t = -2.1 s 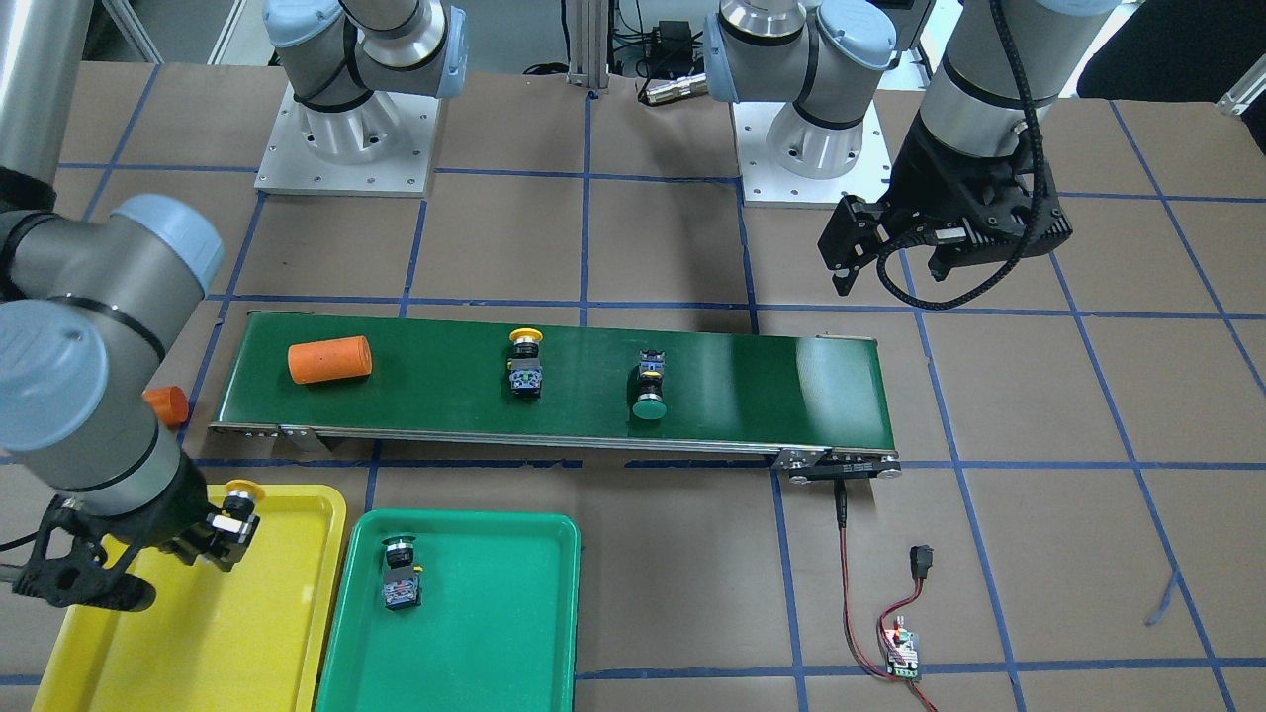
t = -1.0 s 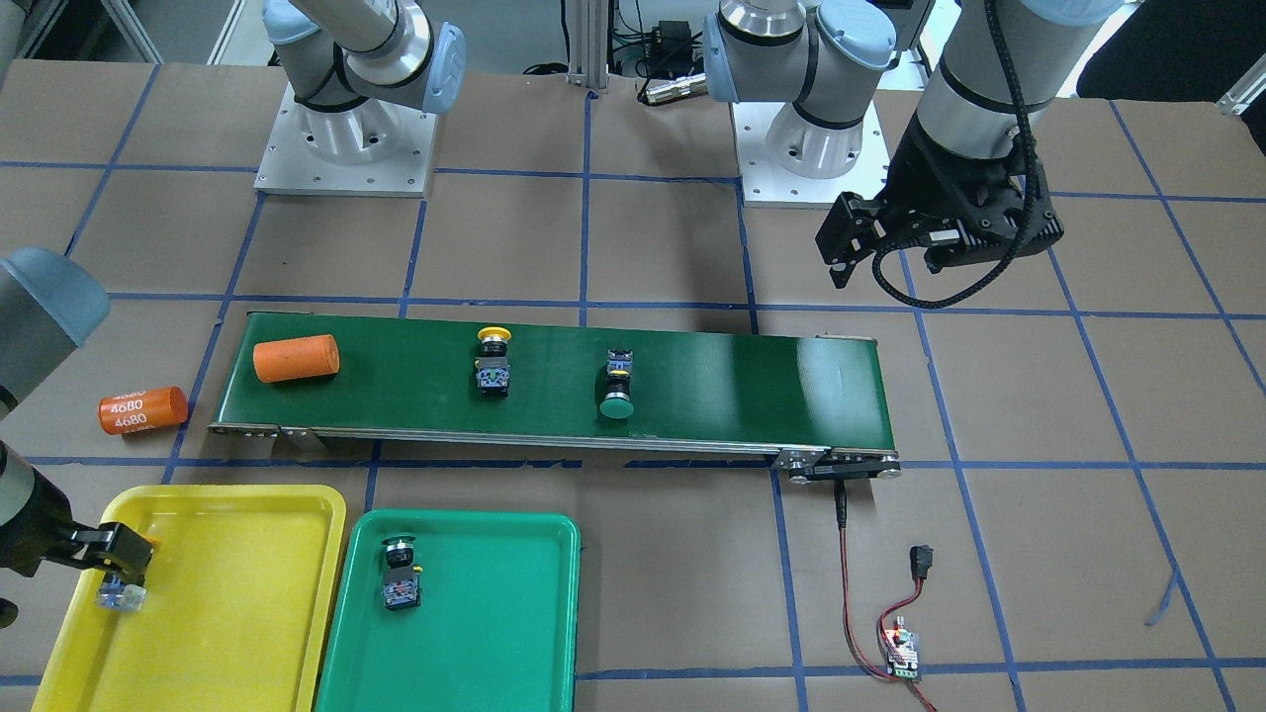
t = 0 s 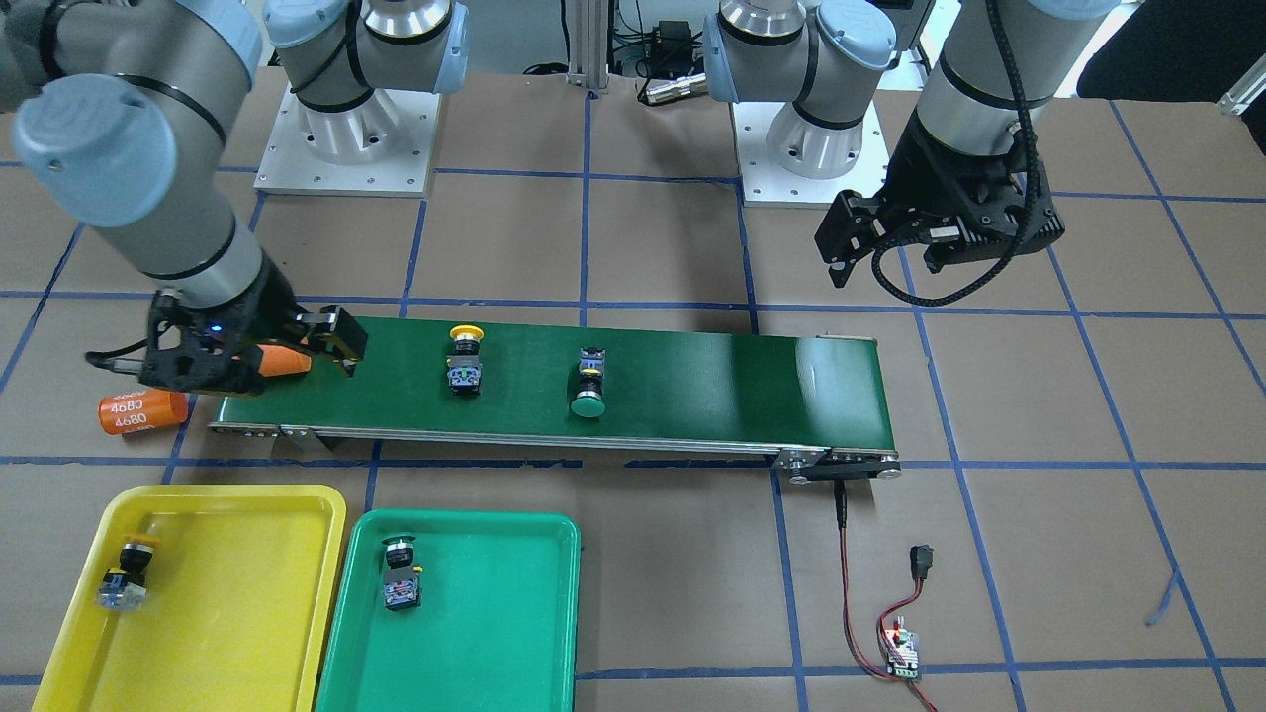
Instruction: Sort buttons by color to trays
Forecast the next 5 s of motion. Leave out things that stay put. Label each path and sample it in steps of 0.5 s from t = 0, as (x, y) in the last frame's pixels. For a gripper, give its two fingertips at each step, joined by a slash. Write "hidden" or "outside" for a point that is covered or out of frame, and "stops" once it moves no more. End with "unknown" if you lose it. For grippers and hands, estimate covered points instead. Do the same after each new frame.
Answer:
yellow push button: (465, 360) (451, 360) (435, 359) (419, 358) (374, 387) (287, 459) (215, 527) (214, 572) stops
green push button: (589, 382) (575, 382) (560, 381) (545, 380) (530, 379) (516, 378) (501, 378) (486, 378) (471, 376) (456, 378) (440, 380)
plain orange cylinder: (267, 358) (253, 356) (226, 364) (197, 374) (178, 375) (174, 365) stops
orange cylinder with white print: (142, 411) (142, 411) (138, 416) (133, 420) (131, 423) hidden hidden (123, 455) hidden hidden hidden
robot's right gripper: (346, 370)/(260, 363) (447, 361)/(368, 357) (455, 371)/(379, 368) (450, 375)/(386, 370) (397, 392)/(364, 388) (321, 465)/(284, 460) (214, 554)/(175, 548) (208, 572)/(159, 564) (263, 530)/(170, 518) (409, 412)/(324, 407) (462, 375)/(384, 369)

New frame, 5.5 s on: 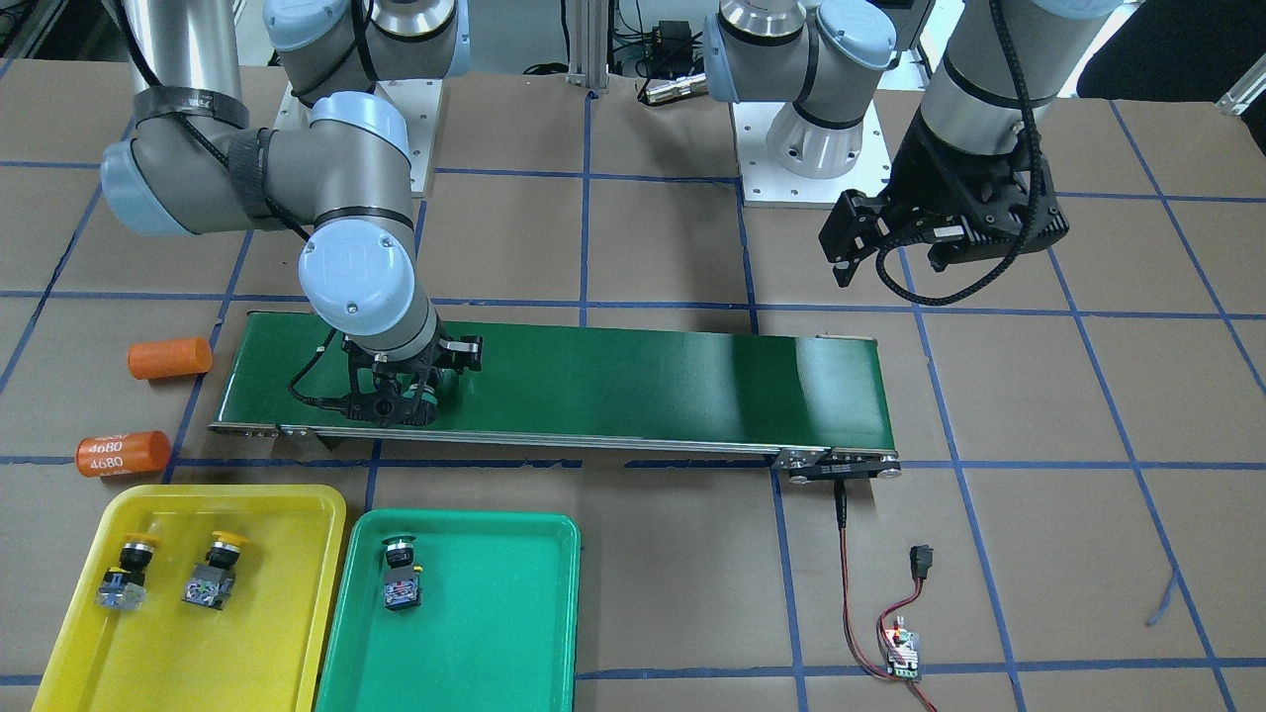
green push button: (423, 382) hidden hidden hidden hidden hidden (493, 613) stops
robot's right gripper: (460, 364)/(396, 358) (433, 374)/(406, 371) (423, 455)/(393, 452) (441, 569)/(411, 567) (475, 583)/(428, 582) (472, 502)/(384, 501) (419, 372)/(326, 365) (399, 286)/(304, 276) (391, 275)/(299, 263) (369, 244)/(276, 232) (354, 227)/(261, 215)

